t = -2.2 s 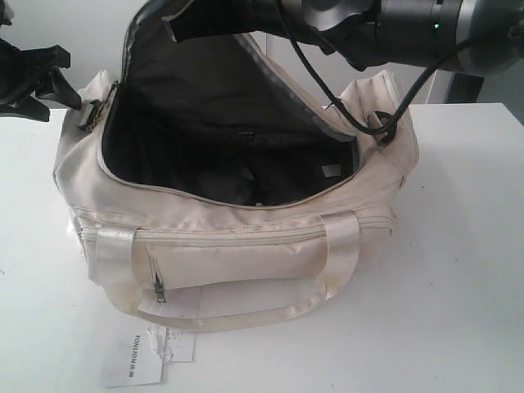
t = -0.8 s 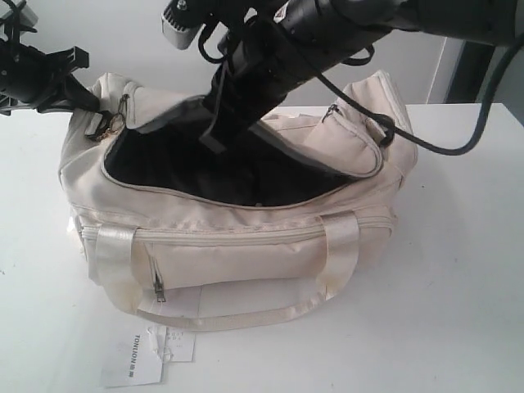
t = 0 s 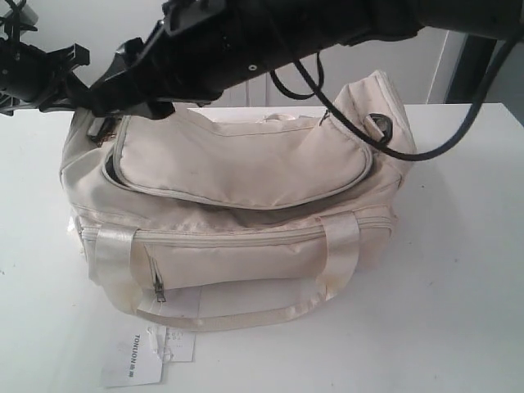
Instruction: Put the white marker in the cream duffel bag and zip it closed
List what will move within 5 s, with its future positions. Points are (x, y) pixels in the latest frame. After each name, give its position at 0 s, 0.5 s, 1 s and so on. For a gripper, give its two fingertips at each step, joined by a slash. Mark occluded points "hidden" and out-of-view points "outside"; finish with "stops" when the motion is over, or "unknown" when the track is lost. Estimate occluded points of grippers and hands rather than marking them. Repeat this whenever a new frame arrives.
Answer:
right gripper: (88, 108)/(95, 102) (67, 128)/(84, 120) (91, 162)/(99, 143) (112, 175)/(94, 151) (129, 180)/(115, 154) (127, 191)/(115, 159) (125, 192)/(115, 159) (123, 197)/(110, 165) (123, 204)/(109, 171) (119, 190)/(110, 163) (122, 183)/(110, 160)

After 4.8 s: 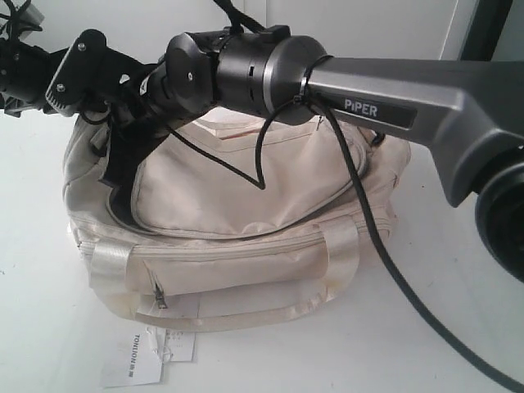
left gripper: (103, 109)/(107, 104) (103, 109)/(107, 104) (103, 109)/(107, 104) (104, 111)/(107, 107) (104, 113)/(106, 108) (102, 113)/(105, 108) (98, 113)/(101, 108) (96, 114)/(99, 109) (93, 114)/(96, 109) (89, 112)/(93, 107) (59, 111)/(74, 97)
right gripper: (115, 177)/(108, 156) (130, 191)/(113, 167) (133, 201)/(121, 174) (120, 187)/(114, 163) (108, 173)/(109, 153) (100, 161)/(102, 147) (96, 157)/(91, 149) (91, 160)/(86, 154) (87, 168)/(80, 162) (84, 177)/(77, 172) (79, 170)/(72, 164)

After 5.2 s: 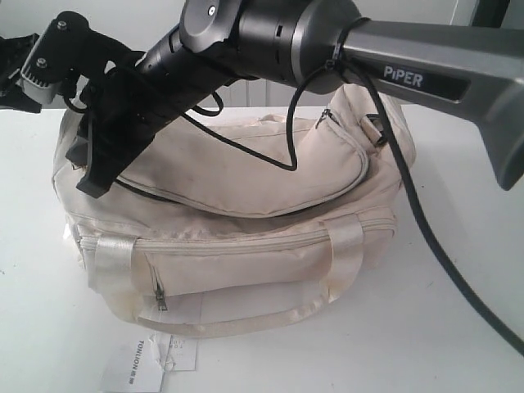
left gripper: (39, 111)/(62, 90) (14, 124)/(50, 111) (34, 155)/(68, 132) (57, 170)/(85, 146) (75, 166)/(87, 152) (87, 163)/(90, 156) (90, 162)/(94, 156) (92, 162)/(95, 155) (95, 161)/(98, 155) (97, 160)/(101, 154) (98, 159)/(102, 153)
right gripper: (76, 165)/(70, 159) (76, 168)/(70, 162) (79, 181)/(73, 175) (79, 181)/(73, 175) (80, 183)/(73, 178) (82, 189)/(75, 184) (84, 199)/(77, 193) (89, 207)/(81, 201) (102, 212)/(94, 207) (116, 217)/(107, 213) (126, 219)/(116, 215)

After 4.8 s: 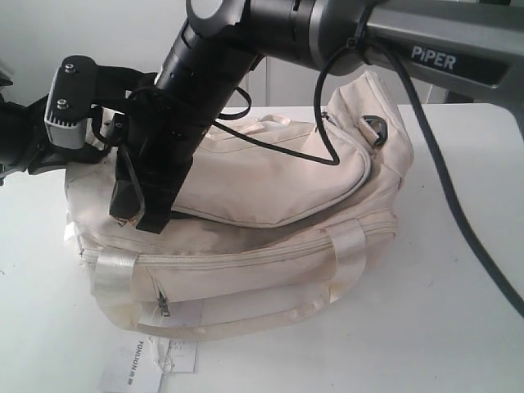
left gripper: (98, 159)/(102, 153) (99, 159)/(102, 153) (99, 158)/(102, 152) (99, 157)/(102, 152) (97, 157)/(101, 151) (94, 156)/(98, 150) (92, 156)/(96, 150) (91, 156)/(95, 150) (91, 156)/(95, 149) (89, 156)/(93, 149) (67, 134)/(72, 125)
right gripper: (124, 220)/(115, 216) (132, 219)/(122, 215) (142, 219)/(132, 215) (145, 217)/(135, 213) (147, 208)/(137, 204) (152, 202)/(142, 198) (156, 200)/(146, 196) (166, 201)/(157, 196) (183, 203)/(174, 199) (193, 208)/(184, 203) (187, 217)/(176, 212)

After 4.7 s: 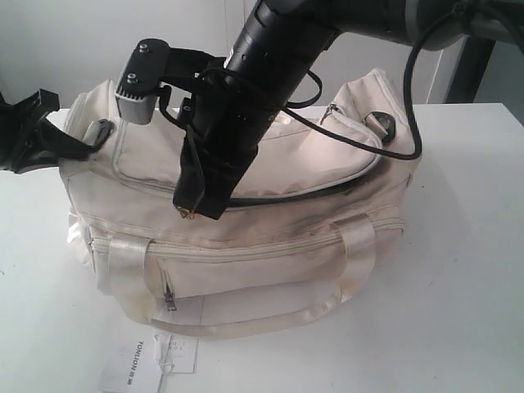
left gripper: (88, 156)/(92, 150) (54, 120)/(58, 109) (102, 185)/(107, 146) (153, 205)/(156, 159) (167, 211)/(169, 173) (168, 207)/(170, 192) (169, 210)/(168, 198) (169, 210)/(168, 199) (170, 210)/(168, 199) (170, 210)/(169, 198) (159, 211)/(158, 199)
right gripper: (187, 213)/(178, 208) (186, 219)/(176, 214) (186, 220)/(175, 215) (186, 220)/(175, 215) (186, 220)/(175, 215) (185, 218)/(174, 213) (188, 218)/(177, 214) (194, 217)/(184, 212) (203, 213)/(192, 208) (211, 209)/(201, 205) (208, 214)/(198, 209)

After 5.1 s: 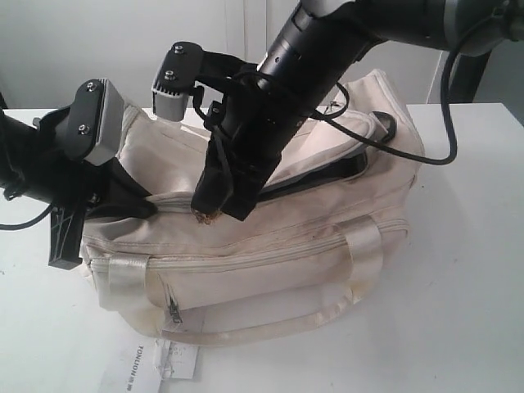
cream duffel bag: (241, 202) (241, 202) (241, 202) (241, 202) (241, 203) (241, 204) (241, 204) (242, 206) (247, 211) (251, 217) (254, 221)
left gripper: (156, 211)/(154, 199) (155, 212)/(152, 200) (153, 212)/(151, 200) (150, 211)/(148, 199) (149, 211)/(147, 200) (148, 211)/(147, 199) (149, 210)/(147, 199) (155, 207)/(152, 194) (182, 193)/(178, 171) (210, 179)/(203, 149) (251, 185)/(243, 149)
right gripper: (206, 216)/(196, 211) (215, 213)/(205, 209) (230, 205)/(219, 200) (251, 196)/(240, 192) (280, 196)/(270, 191) (298, 194)/(289, 188) (314, 190)/(305, 184) (327, 189)/(319, 182) (331, 195)/(322, 188) (334, 201)/(324, 194) (335, 202)/(325, 195)

